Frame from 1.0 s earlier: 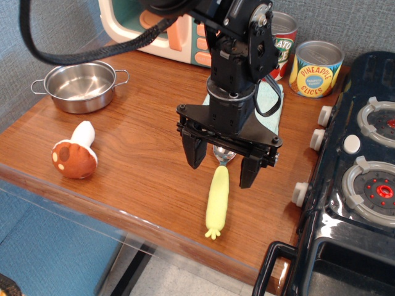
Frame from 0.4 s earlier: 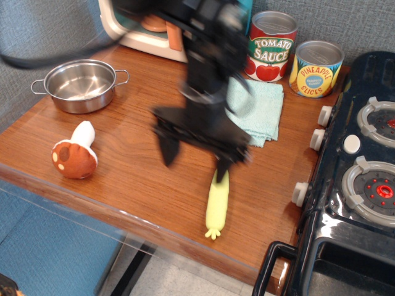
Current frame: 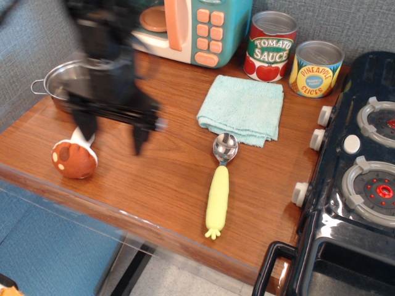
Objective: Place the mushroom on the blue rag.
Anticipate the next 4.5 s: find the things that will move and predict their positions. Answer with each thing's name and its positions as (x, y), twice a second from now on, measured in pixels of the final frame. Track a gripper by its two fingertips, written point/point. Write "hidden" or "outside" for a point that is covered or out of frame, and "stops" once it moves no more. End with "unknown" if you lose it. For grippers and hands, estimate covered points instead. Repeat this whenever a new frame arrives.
brown and white plush mushroom: (76, 152) (76, 151) (77, 149) (86, 141) (98, 129) (181, 98) (230, 95) (245, 107) (260, 120) (271, 123)
black robot gripper: (88, 141)/(138, 155) (41, 144)/(90, 153) (54, 154)/(98, 164) (65, 154)/(105, 164) (81, 142)/(114, 152) (166, 109)/(195, 118) (212, 107)/(241, 116) (217, 93)/(253, 106) (222, 80)/(266, 96) (225, 76)/(269, 92)

